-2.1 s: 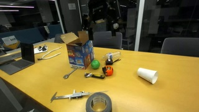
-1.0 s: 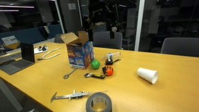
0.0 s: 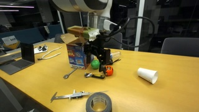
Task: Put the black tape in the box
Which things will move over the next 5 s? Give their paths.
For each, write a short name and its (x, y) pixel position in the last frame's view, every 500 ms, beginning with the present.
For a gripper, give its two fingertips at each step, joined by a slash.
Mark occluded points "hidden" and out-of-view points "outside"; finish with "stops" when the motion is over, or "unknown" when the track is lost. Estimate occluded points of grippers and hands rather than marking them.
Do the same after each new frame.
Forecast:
black tape roll: (99, 105) (99, 105) (99, 105) (99, 105) (99, 105) (99, 105) (99, 105) (101, 105) (104, 104) (111, 91) (119, 70)
gripper: (101, 71)/(89, 64) (107, 85)/(98, 75) (102, 89)/(99, 78) (97, 92)/(96, 81) (94, 97)/(94, 86) (95, 98)/(95, 87) (100, 99)/(99, 87) (103, 107)/(101, 94) (103, 103)/(103, 96) (109, 100)/(108, 96) (121, 84)/(119, 81)

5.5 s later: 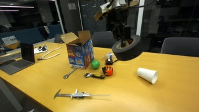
black tape roll: (127, 48) (116, 27) (105, 23) (97, 26) (91, 28) (86, 29) hidden hidden hidden hidden hidden
gripper: (124, 49)/(121, 48) (112, 27)/(110, 27) (103, 23)/(100, 24) (94, 28)/(91, 28) (88, 27)/(85, 28) (82, 28)/(79, 28) (81, 35)/(78, 34) (80, 36)/(76, 35) (81, 35)/(73, 34) (93, 14)/(84, 18) (107, 4)/(96, 10)

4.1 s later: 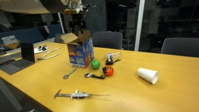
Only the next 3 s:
gripper: (82, 34)/(74, 33) (95, 11)/(86, 15) (108, 6)/(97, 11) (113, 21)/(101, 22) (114, 28)/(101, 28) (105, 38)/(90, 38) (103, 40)/(88, 39)

